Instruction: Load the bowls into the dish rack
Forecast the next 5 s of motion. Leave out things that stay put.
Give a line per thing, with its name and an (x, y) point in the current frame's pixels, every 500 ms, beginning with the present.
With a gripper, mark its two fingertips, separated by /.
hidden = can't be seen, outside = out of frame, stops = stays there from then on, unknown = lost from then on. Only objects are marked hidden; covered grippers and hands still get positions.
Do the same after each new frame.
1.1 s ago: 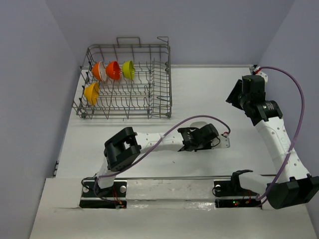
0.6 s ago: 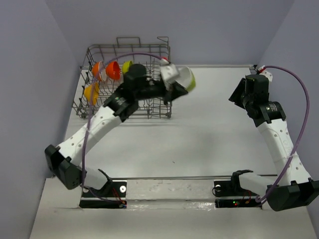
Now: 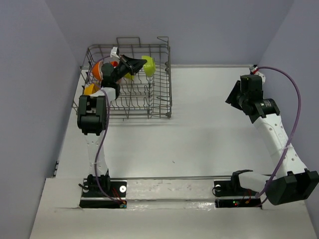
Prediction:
lime green bowl with white interior: (149, 66) (146, 40) (150, 45) (159, 59) (160, 66) (160, 70) (160, 73) (160, 76) (157, 75) stops
robot's left gripper: (147, 59)/(147, 59) (144, 37)/(144, 37) (151, 41)/(151, 41) (162, 55)/(162, 55) (164, 62)/(164, 62) (166, 69)/(166, 69) (165, 71)/(165, 71) (162, 72)/(162, 72) (158, 71)/(159, 71) (152, 71)/(154, 70) (151, 73)/(154, 70)
robot's right gripper: (229, 98)/(236, 102) (226, 102)/(233, 105) (226, 102)/(232, 105) (226, 102)/(232, 105) (226, 103)/(232, 106) stops

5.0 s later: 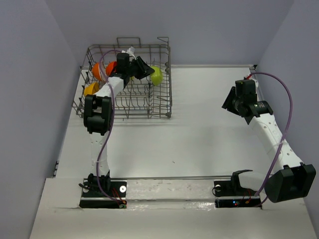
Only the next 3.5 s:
robot's left gripper: (151, 73)/(154, 70) (152, 73)/(155, 71) (150, 73)/(154, 70) (148, 73)/(153, 70) (147, 76)/(152, 73) (148, 77)/(153, 74) (142, 58)/(150, 55) (105, 68)/(125, 71)
robot's right gripper: (225, 105)/(232, 108) (225, 105)/(232, 108) (225, 104)/(231, 107) (225, 104)/(231, 107) (225, 104)/(231, 107) (224, 104)/(231, 107) (222, 101)/(234, 106) (218, 87)/(233, 93)

